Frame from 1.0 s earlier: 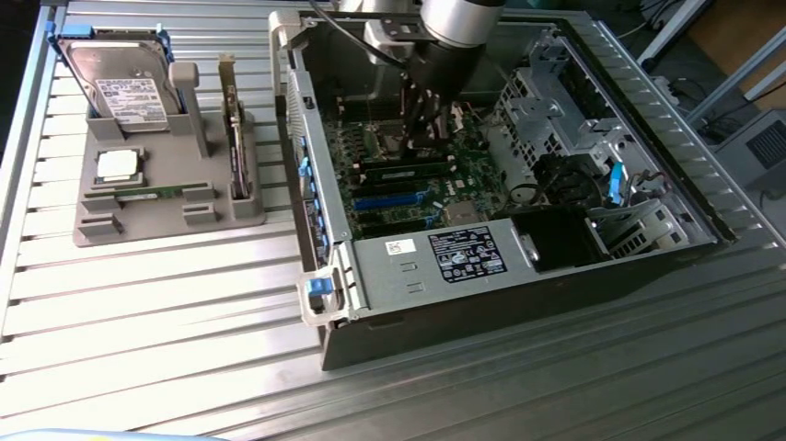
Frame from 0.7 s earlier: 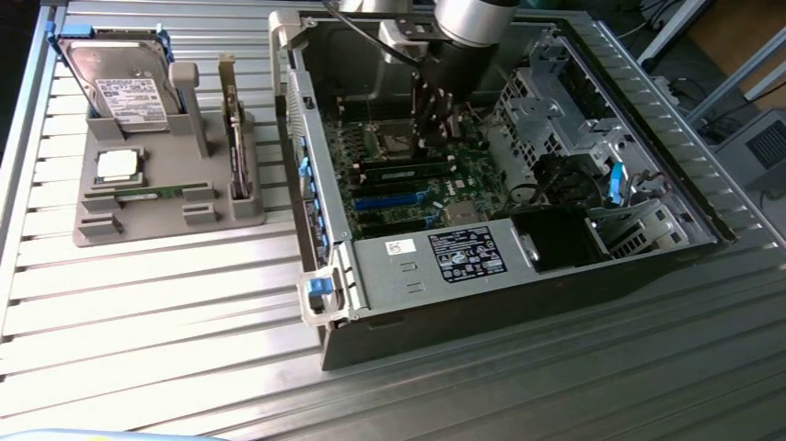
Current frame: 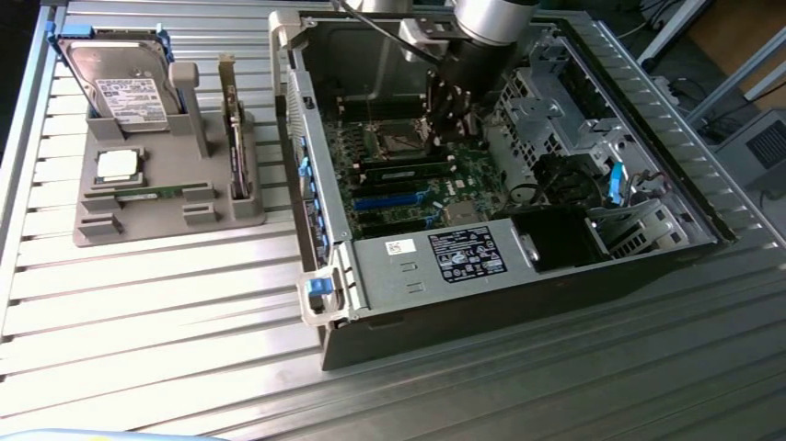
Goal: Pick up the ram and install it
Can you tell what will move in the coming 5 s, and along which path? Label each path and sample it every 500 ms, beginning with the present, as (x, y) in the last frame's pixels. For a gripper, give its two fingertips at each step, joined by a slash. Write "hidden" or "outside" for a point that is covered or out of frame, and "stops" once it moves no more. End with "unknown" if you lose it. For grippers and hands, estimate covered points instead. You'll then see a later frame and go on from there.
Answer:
black robot gripper: (432, 152)/(437, 153) (449, 143)/(454, 145) (466, 135)/(471, 137) (483, 127)/(488, 129) (495, 123)/(500, 124) (503, 119)/(508, 120) (503, 118)/(508, 119) (502, 118)/(507, 119) (501, 117)/(505, 119) stops

